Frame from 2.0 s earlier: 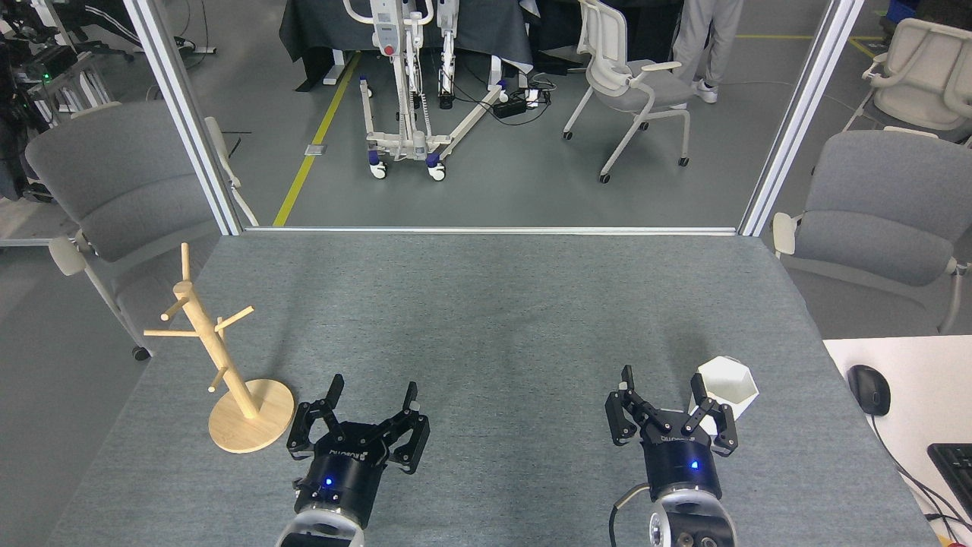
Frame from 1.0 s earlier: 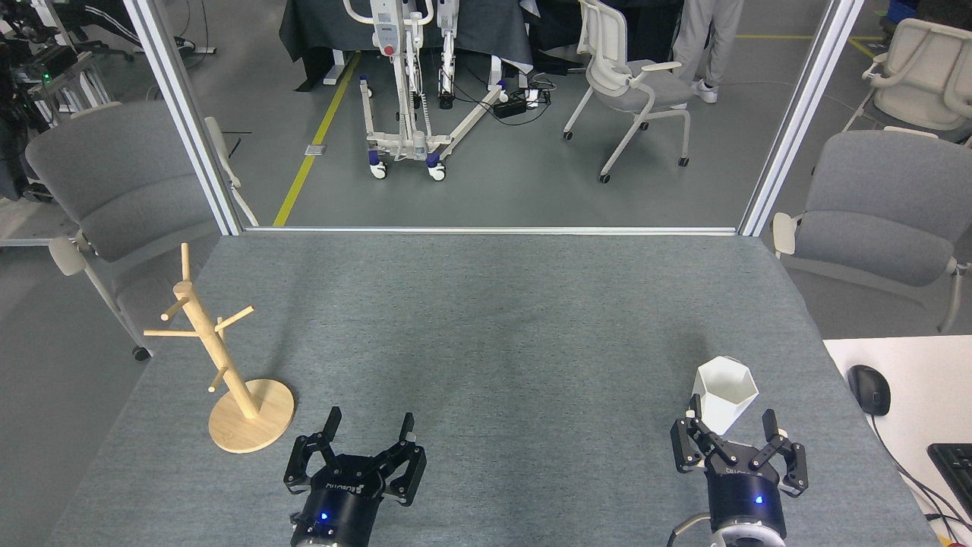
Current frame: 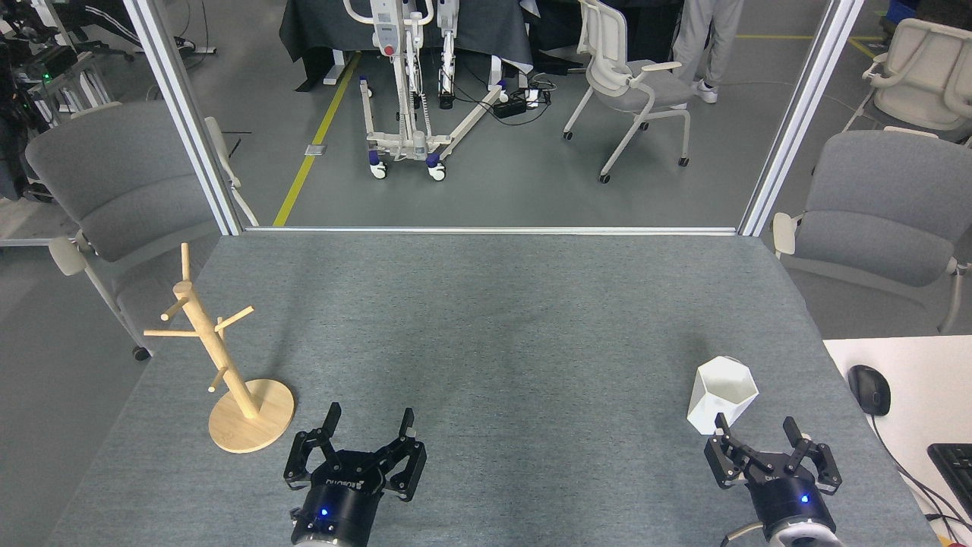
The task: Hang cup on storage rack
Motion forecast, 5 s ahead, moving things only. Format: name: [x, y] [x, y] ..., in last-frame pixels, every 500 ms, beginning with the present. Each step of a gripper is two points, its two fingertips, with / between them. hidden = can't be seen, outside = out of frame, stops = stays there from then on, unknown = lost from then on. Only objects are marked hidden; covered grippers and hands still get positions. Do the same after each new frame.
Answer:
white hexagonal cup: [721, 395] [721, 395] [721, 395] [721, 395] [721, 395] [721, 395] [721, 395] [721, 395] [721, 395] [718, 393] [720, 369]
robot's right gripper: [787, 423]/[723, 420] [781, 410]/[720, 407] [771, 405]/[710, 402] [764, 395]/[705, 393] [762, 391]/[703, 388] [759, 387]/[701, 384] [751, 388]/[694, 385] [749, 390]/[691, 386] [747, 384]/[694, 380] [731, 374]/[703, 372] [728, 357]/[705, 357]

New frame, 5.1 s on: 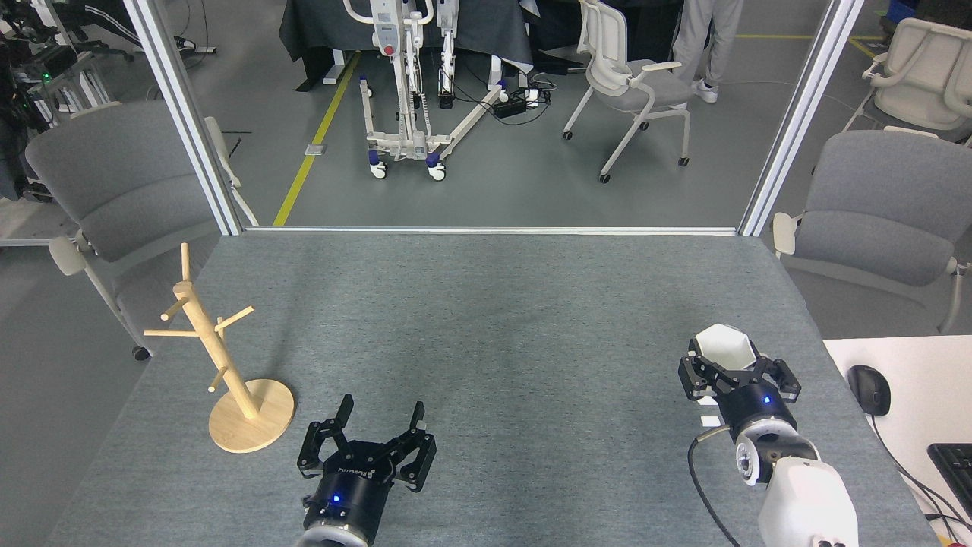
white hexagonal cup: [721, 363] [736, 337] [687, 334] [603, 336] [584, 346] [555, 361] [546, 367] [538, 372] stops
robot's left gripper: [356, 396]/[421, 403] [393, 404]/[456, 421] [501, 362]/[556, 403] [533, 359]/[581, 405] [541, 356]/[586, 404] [539, 354]/[584, 398] [532, 360]/[577, 400] [533, 369]/[577, 409] [527, 369]/[572, 408] [553, 390]/[553, 390] [550, 389]/[550, 389]
robot's right gripper: [730, 344]/[709, 344] [752, 312]/[734, 312] [696, 307]/[677, 305] [617, 316]/[598, 313] [599, 327]/[580, 325] [564, 347]/[548, 346] [555, 355]/[539, 354] [548, 362]/[532, 361] [552, 368]/[536, 367] [552, 369]/[536, 368] [579, 376]/[510, 372]

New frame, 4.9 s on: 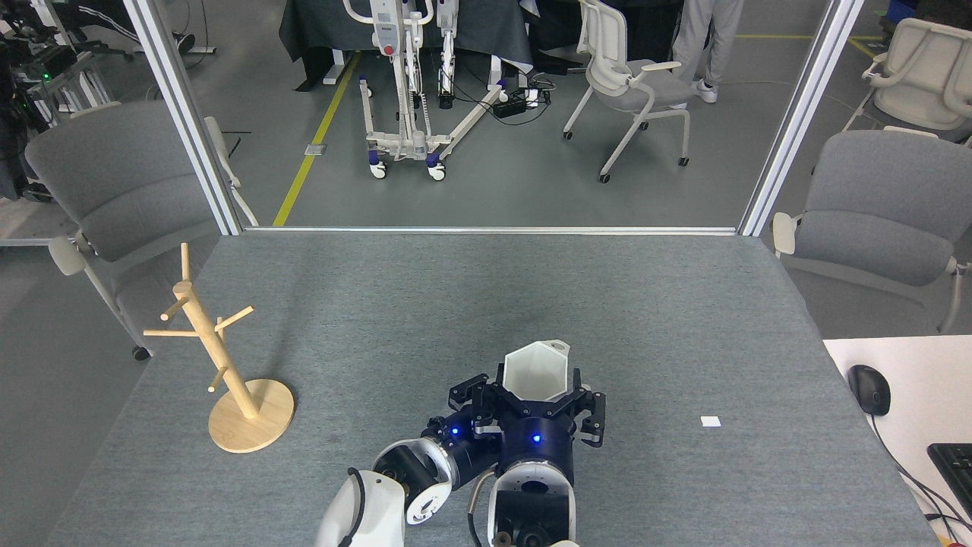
white hexagonal cup: [535, 383] [536, 354] [532, 351] [524, 362] [425, 410] [233, 460] [120, 421] [95, 372] [107, 362] [132, 363] [152, 371]
robot's left gripper: [551, 391]/[551, 391] [555, 364]/[555, 364] [552, 361]/[552, 361] [546, 370]/[546, 370] [460, 412]/[460, 412] [267, 464]/[267, 464] [130, 428]/[130, 428] [120, 369]/[120, 369] [127, 360]/[127, 360] [149, 364]/[149, 364] [168, 379]/[169, 380]
robot's right gripper: [579, 380]/[510, 376] [577, 344]/[505, 339] [573, 329]/[498, 325] [710, 321]/[639, 290] [741, 404]/[676, 393] [747, 411]/[680, 403] [752, 399]/[684, 392] [739, 393]/[672, 388] stops

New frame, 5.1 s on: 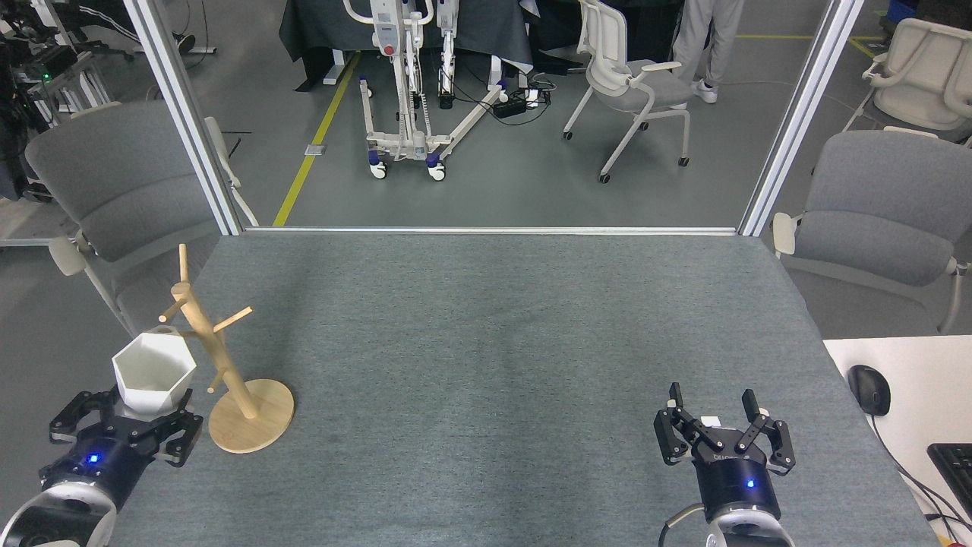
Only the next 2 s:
white hexagonal cup: [155, 372] [172, 363] [176, 375] stops
robot's left gripper: [158, 377]/[180, 382] [134, 373]/[203, 388] [140, 392]/[207, 404] [225, 429]/[286, 439] [348, 326]/[407, 333]
robot's right gripper: [747, 395]/[679, 389] [745, 396]/[677, 391] [744, 392]/[677, 386] [733, 385]/[666, 379] [699, 384]/[632, 378]

